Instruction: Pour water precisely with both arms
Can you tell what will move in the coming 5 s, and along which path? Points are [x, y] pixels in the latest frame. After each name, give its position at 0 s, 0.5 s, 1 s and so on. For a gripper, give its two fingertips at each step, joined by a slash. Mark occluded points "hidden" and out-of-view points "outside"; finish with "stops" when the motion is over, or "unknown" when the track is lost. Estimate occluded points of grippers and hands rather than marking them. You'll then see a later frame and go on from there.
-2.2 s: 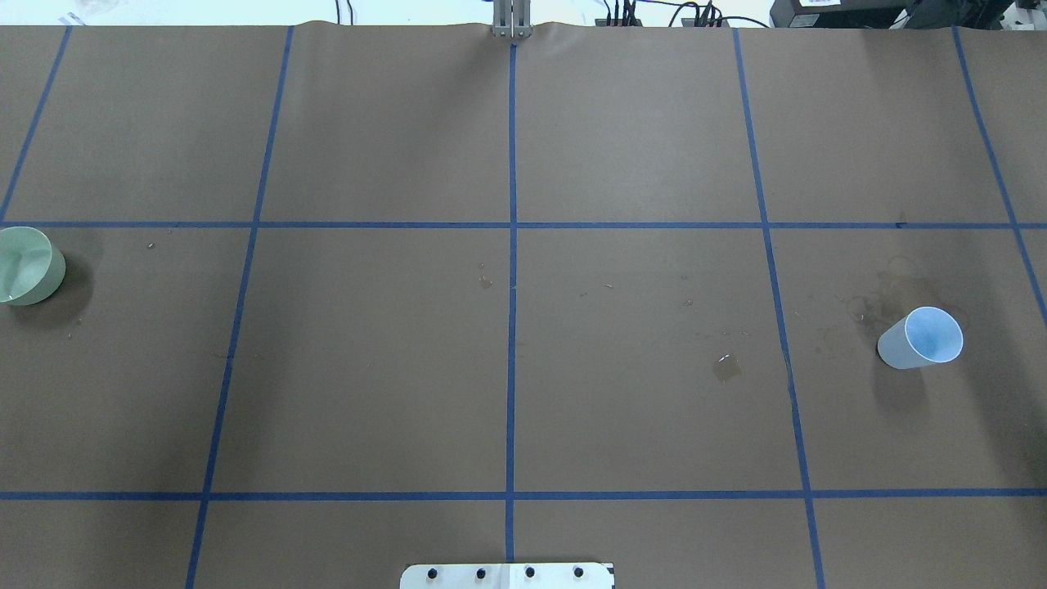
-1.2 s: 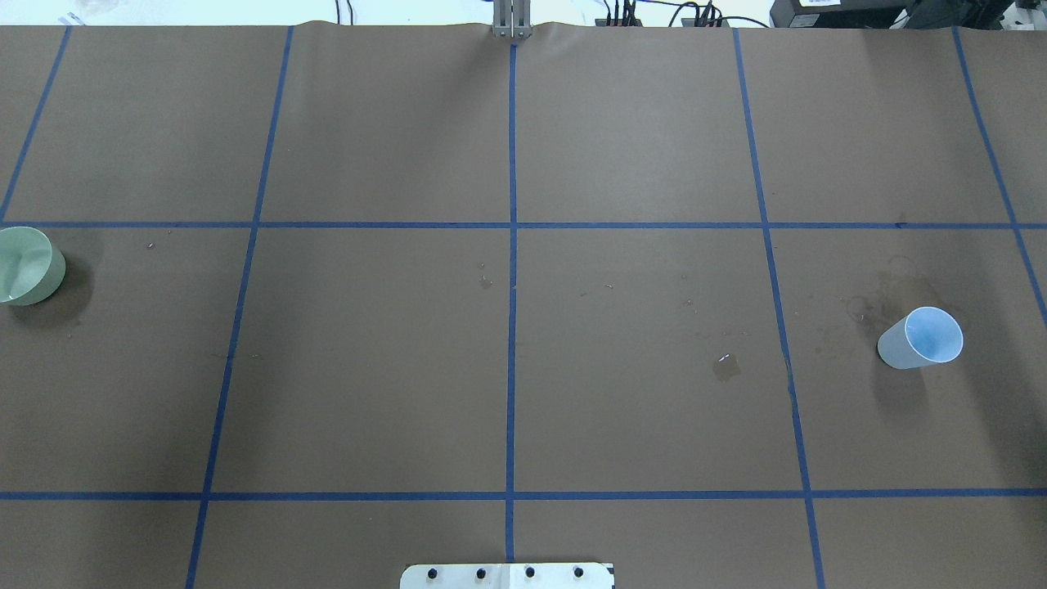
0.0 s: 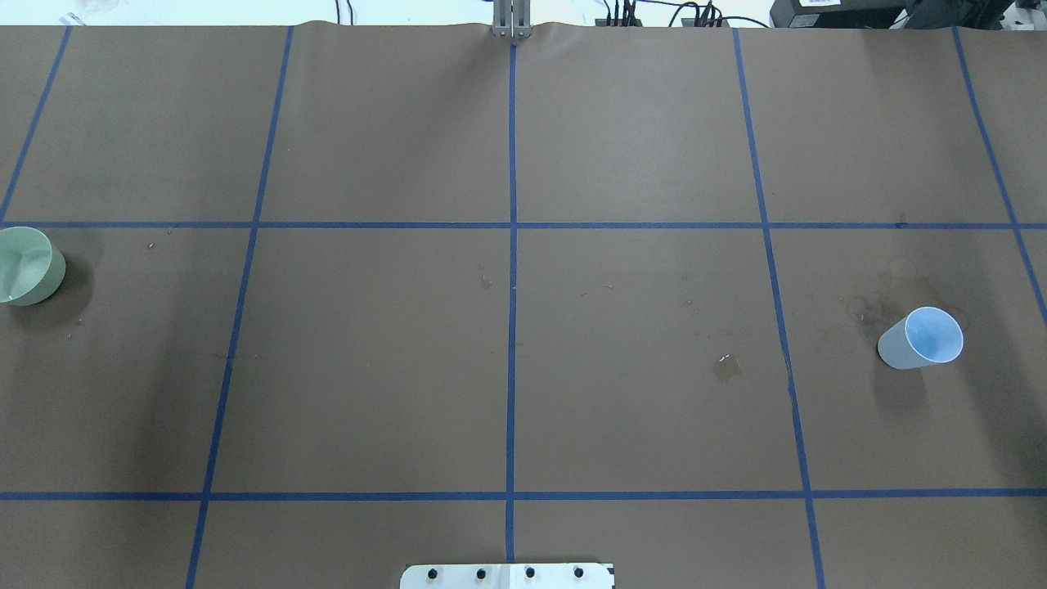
pale green bowl: [24, 267] [24, 267] [24, 267] [25, 267] [28, 266] [48, 251] [142, 171] [328, 158] [486, 216] [513, 245] [519, 252]
robot's left gripper: outside outside outside outside/[7, 260] outside/[5, 267] [19, 261]/[20, 261] [96, 174]/[97, 174] [314, 162]/[315, 161] [457, 237]/[458, 236] [482, 260]/[484, 259] [461, 255]/[497, 240]

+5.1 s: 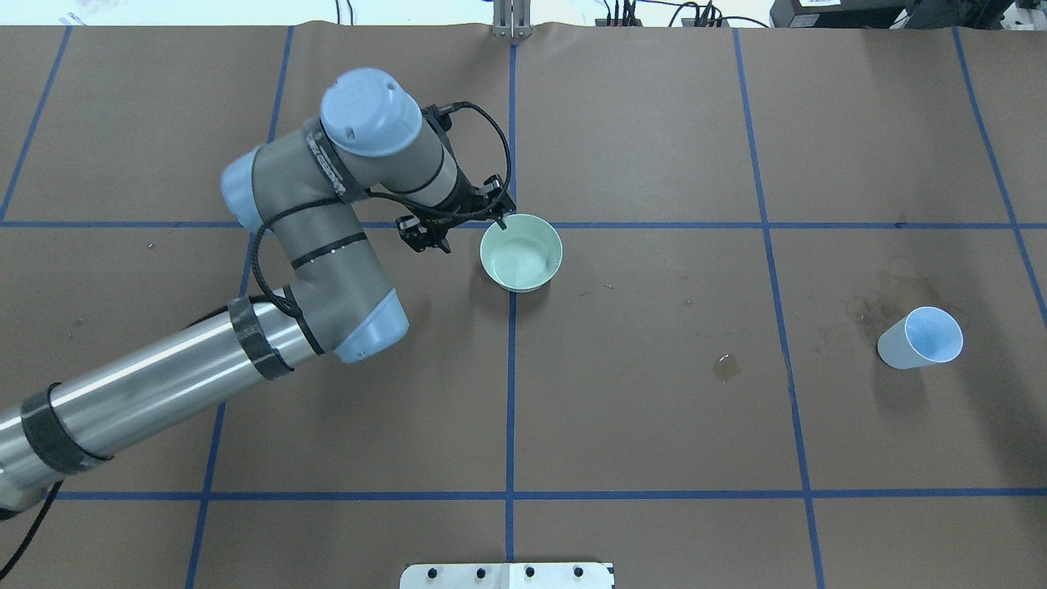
robot's left gripper: [449, 244]/[495, 224] [385, 191]/[452, 166] [354, 192]/[423, 166] [334, 197]/[403, 171] [332, 199]/[400, 174] [332, 200]/[401, 174] [332, 200]/[401, 175] [328, 206]/[395, 182] stops
robot's right gripper: outside outside [1030, 271]/outside [975, 327]/outside [935, 345]/[1013, 366] [911, 352]/[980, 367] [904, 358]/[972, 371] [890, 362]/[957, 373] [886, 363]/[952, 373] [888, 362]/[956, 371] [878, 356]/[946, 363]

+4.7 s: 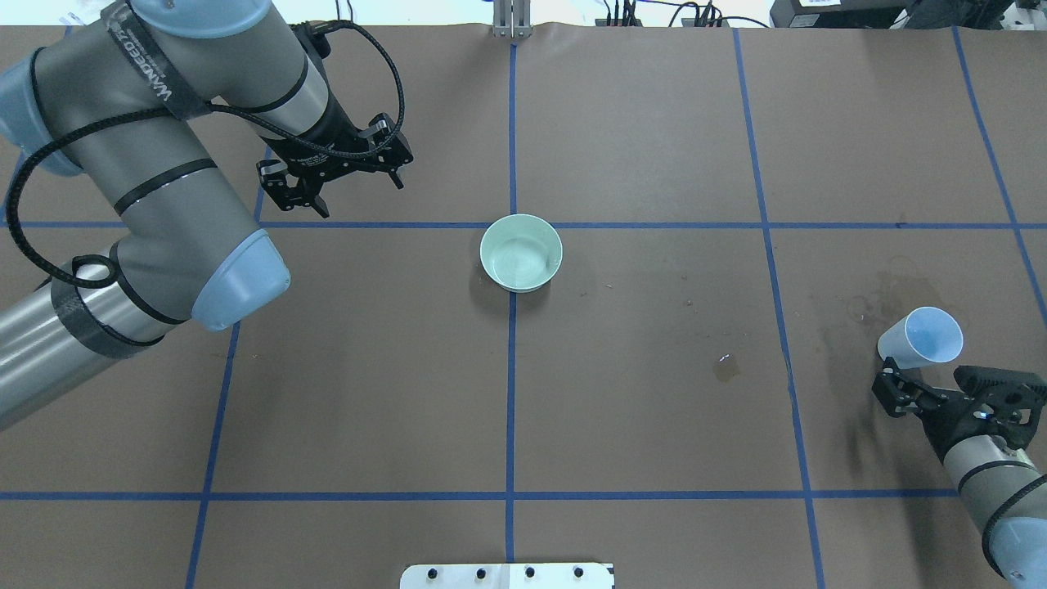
light blue cup: [921, 339] [921, 339] [921, 339] [921, 339] [921, 339] [921, 339] [923, 337] [923, 335] [922, 301] [921, 268] [879, 238]
robot's right gripper: [885, 359]/[953, 367] [878, 353]/[945, 360] [884, 344]/[952, 352] [888, 340]/[956, 347] [878, 340]/[945, 347] [878, 338]/[945, 345] [880, 334]/[947, 341] [880, 331]/[945, 339] [881, 318]/[930, 324] [885, 279]/[935, 279] [831, 228]/[877, 216]

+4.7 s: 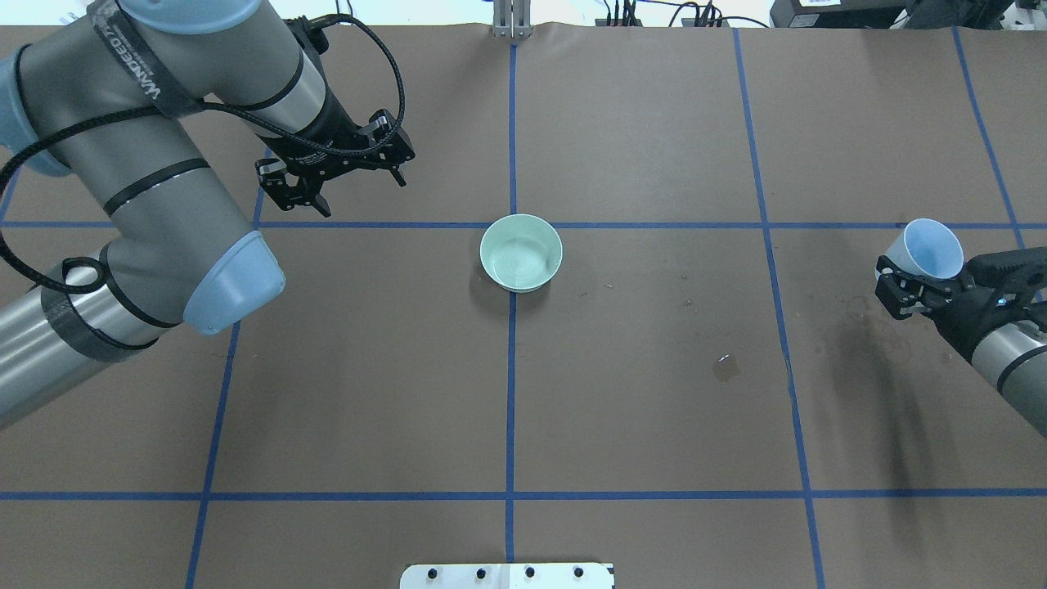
light blue cup: [921, 254] [848, 228] [771, 203] [664, 187] [613, 199] [578, 219] [574, 242] [570, 256] [573, 264] [567, 264] [557, 261]
robot's left gripper: [329, 208]/[397, 181] [327, 206]/[396, 180] [271, 207]/[342, 192] [231, 194]/[303, 184] [220, 191]/[292, 182] [212, 193]/[284, 184] [209, 192]/[281, 183] [208, 193]/[280, 184] [208, 193]/[279, 184] [198, 189]/[270, 182] [182, 188]/[255, 183]
robot's right gripper: [877, 258]/[926, 252] [798, 220]/[842, 206] [724, 219]/[762, 198] [628, 204]/[665, 179] [578, 218]/[613, 188] [559, 245]/[592, 213] [562, 272]/[591, 238] [558, 281]/[586, 245] [566, 287]/[591, 248] [557, 284]/[579, 244] [555, 284]/[575, 244]

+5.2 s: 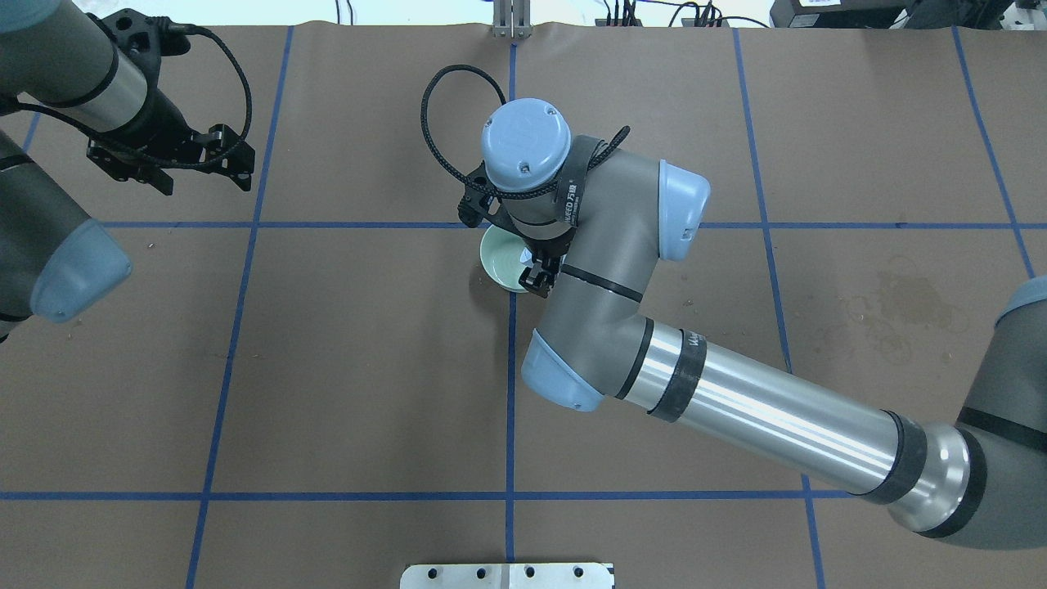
light blue cup: [556, 260] hidden [561, 254] [564, 251] [566, 252] [569, 222] [573, 178] [709, 121] [879, 116] [903, 163] [916, 213]
robot's right gripper: [553, 284]/[573, 244] [555, 282]/[573, 241] [558, 279]/[573, 236] [566, 276]/[579, 233] [564, 274]/[578, 232] [552, 265]/[577, 225] [543, 206]/[581, 179] [676, 134]/[722, 125] [848, 116]/[899, 125] [894, 176]/[947, 185] [881, 237]/[931, 248]

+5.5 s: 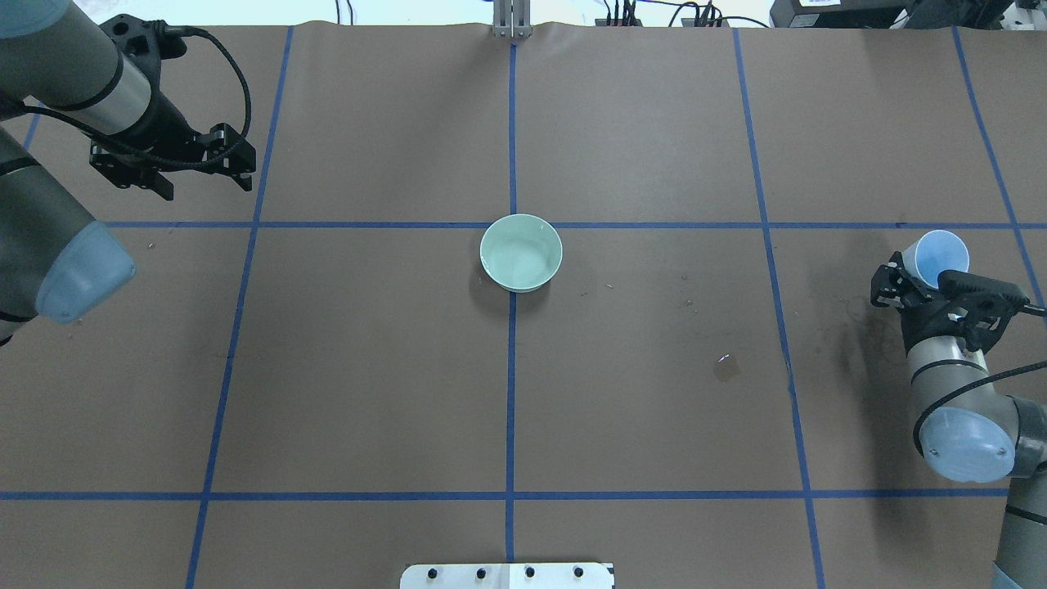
light blue cup: [929, 265] [935, 273] [937, 276] [937, 278] [935, 280] stops
robot's right gripper: [897, 256]/[945, 268] [904, 266]/[952, 277] [906, 271]/[954, 281] [906, 272]/[954, 283] [904, 275]/[952, 286] [903, 276]/[953, 287] [897, 277]/[960, 291] [895, 276]/[960, 291] [905, 282]/[972, 297] [910, 292]/[977, 305] [925, 288]/[999, 298]

